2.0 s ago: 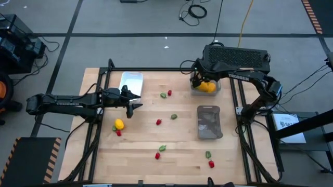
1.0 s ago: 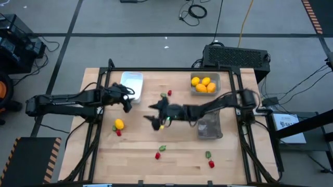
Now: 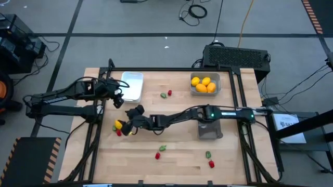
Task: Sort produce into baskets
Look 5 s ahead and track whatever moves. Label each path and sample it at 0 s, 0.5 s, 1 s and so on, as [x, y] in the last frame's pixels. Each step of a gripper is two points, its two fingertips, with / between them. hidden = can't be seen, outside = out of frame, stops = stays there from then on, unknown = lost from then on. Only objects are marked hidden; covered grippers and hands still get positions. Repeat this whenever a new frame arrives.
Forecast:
robot's left gripper: [118, 89]/[123, 94] [115, 104]/[118, 110] [114, 114]/[115, 121] [119, 117]/[121, 124] [118, 117]/[117, 125] [130, 119]/[127, 127] [119, 117]/[114, 123] [119, 119]/[113, 125] [118, 120]/[112, 126] [120, 121]/[114, 126] [118, 119]/[115, 126]
robot's right gripper: [118, 119]/[125, 111] [120, 127]/[125, 118] [135, 131]/[137, 120] [147, 132]/[149, 120] [147, 132]/[149, 121] [148, 134]/[150, 123] [148, 133]/[150, 121] [147, 132]/[149, 121] stops

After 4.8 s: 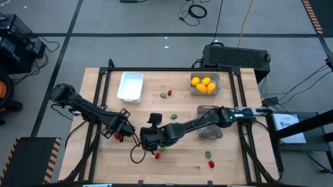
yellow lemon: hidden [121, 130] [120, 130] [119, 129] [119, 129] [119, 130] hidden [147, 107] [165, 97] [183, 87] [195, 81]
robot's left gripper: [120, 120]/[115, 126] [113, 117]/[116, 125] [117, 122]/[121, 128] [115, 122]/[122, 128] [114, 123]/[123, 130] [116, 124]/[123, 132] [121, 125]/[125, 130] [144, 103]/[148, 110] [175, 87]/[177, 94] [197, 77]/[200, 82] [197, 78]/[200, 83]
robot's right gripper: [145, 133]/[147, 122] [146, 132]/[148, 121] [152, 130]/[154, 119] [153, 133]/[154, 122] [153, 133]/[154, 123] [154, 133]/[155, 122] [161, 128]/[160, 119] [185, 104]/[186, 92] [206, 97]/[213, 89] [210, 95]/[218, 87] [210, 95]/[218, 87]

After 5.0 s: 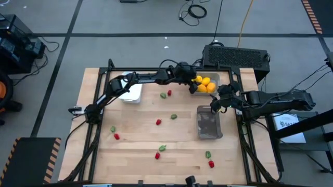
robot's left gripper: [197, 78]/[200, 83] [197, 76]/[201, 84] [190, 66]/[194, 76] [162, 81]/[165, 91] [165, 87]/[167, 97] [164, 89]/[167, 98] [163, 90]/[165, 99] [163, 93]/[165, 102] [163, 94]/[164, 100] [163, 95]/[164, 99] [154, 86]/[155, 90]
robot's right gripper: [210, 95]/[218, 87] [210, 95]/[217, 87] [208, 94]/[216, 87] [199, 98]/[205, 89] [192, 100]/[197, 90] stops

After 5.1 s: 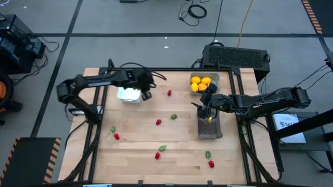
robot's left gripper: [148, 84]/[149, 87] [131, 80]/[133, 83] [129, 81]/[134, 88] [126, 103]/[131, 109] [114, 121]/[122, 125] [110, 127]/[117, 130] [108, 129]/[116, 132] [111, 129]/[114, 131] [126, 118]/[128, 120] [126, 88]/[128, 90] [126, 82]/[131, 87]
robot's right gripper: [191, 102]/[196, 92] [191, 102]/[196, 92] [191, 102]/[196, 92] [191, 102]/[196, 92] [189, 109]/[191, 99] [183, 114]/[184, 103] [181, 112]/[182, 101] stops

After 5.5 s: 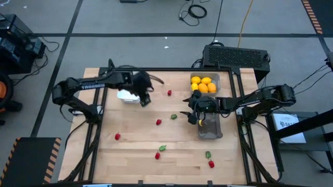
green pepper: [162, 148] hidden hidden hidden hidden hidden hidden hidden hidden hidden [136, 97]
robot's left gripper: [147, 92]/[150, 98] [164, 131]/[163, 139] [168, 144]/[167, 152] [166, 144]/[165, 151] [163, 146]/[163, 153] [163, 146]/[163, 152] [164, 133]/[164, 137] [142, 92]/[144, 95] [127, 82]/[130, 85] [135, 81]/[139, 87] [170, 102]/[170, 111]
robot's right gripper: [180, 111]/[182, 101] [179, 112]/[181, 103] [181, 127]/[181, 117] [182, 129]/[182, 119] [181, 129]/[182, 119] [181, 129]/[181, 119] [181, 129]/[181, 119] [181, 129]/[181, 118] [180, 126]/[180, 115] stops

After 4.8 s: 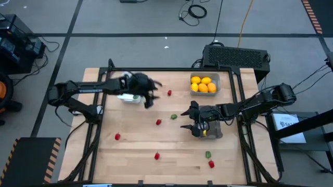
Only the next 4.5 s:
robot's left gripper: [158, 90]/[160, 97] [176, 111]/[177, 119] [174, 112]/[176, 120] [174, 113]/[176, 120] [174, 114]/[175, 117] [155, 93]/[157, 97] [133, 85]/[136, 88] [132, 82]/[136, 87] [140, 77]/[145, 85] [157, 90]/[158, 100]
robot's right gripper: [180, 126]/[180, 115] [180, 126]/[181, 116] [181, 126]/[181, 116] [181, 126]/[181, 116] [181, 126]/[181, 116] [181, 130]/[181, 120] [179, 131]/[179, 120] [178, 125]/[180, 115] [178, 133]/[180, 123] [198, 156]/[205, 148]

